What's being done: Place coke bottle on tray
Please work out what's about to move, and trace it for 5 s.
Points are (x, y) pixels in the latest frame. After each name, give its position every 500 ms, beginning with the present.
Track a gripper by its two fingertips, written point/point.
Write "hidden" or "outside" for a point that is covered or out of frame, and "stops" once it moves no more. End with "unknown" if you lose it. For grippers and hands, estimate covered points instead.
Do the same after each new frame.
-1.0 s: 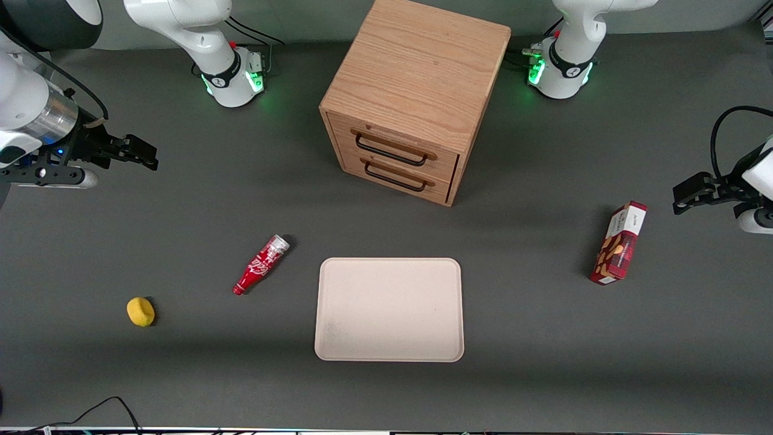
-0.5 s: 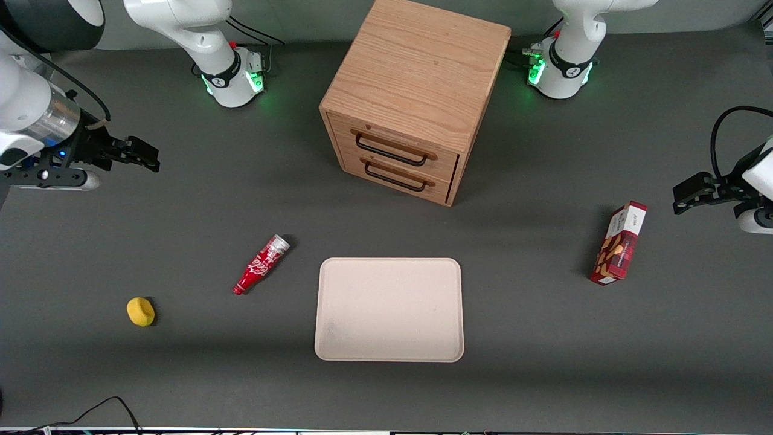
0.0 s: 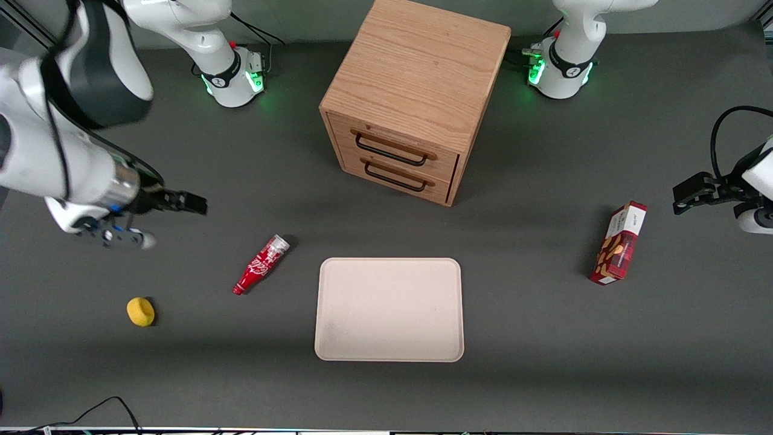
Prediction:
red coke bottle: (262, 263) (262, 263) (262, 263) (262, 263) (262, 263) (262, 263) (257, 264) (236, 247) (199, 219) (207, 223) (289, 274)
gripper: (165, 206)/(204, 210) (224, 245)/(254, 260) (233, 246)/(257, 265) (241, 248)/(261, 269) (249, 250)/(267, 272) (254, 254)/(271, 275) (258, 261)/(269, 274) (230, 240)/(245, 254) (154, 196)/(179, 202) (195, 219)/(220, 219) (282, 274)/(304, 274)

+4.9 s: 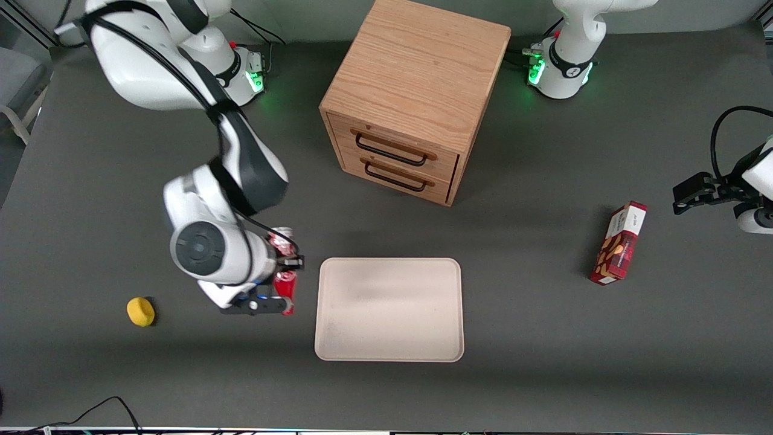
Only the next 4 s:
red coke bottle: (284, 268) (318, 302) (328, 306) stops
gripper: (273, 267)/(295, 266) (307, 299)/(327, 300) (320, 303)/(339, 304) (315, 303)/(345, 305) (312, 304)/(345, 306) (296, 288)/(331, 292) (227, 234)/(268, 238) (167, 192)/(211, 192) (119, 166)/(162, 165)

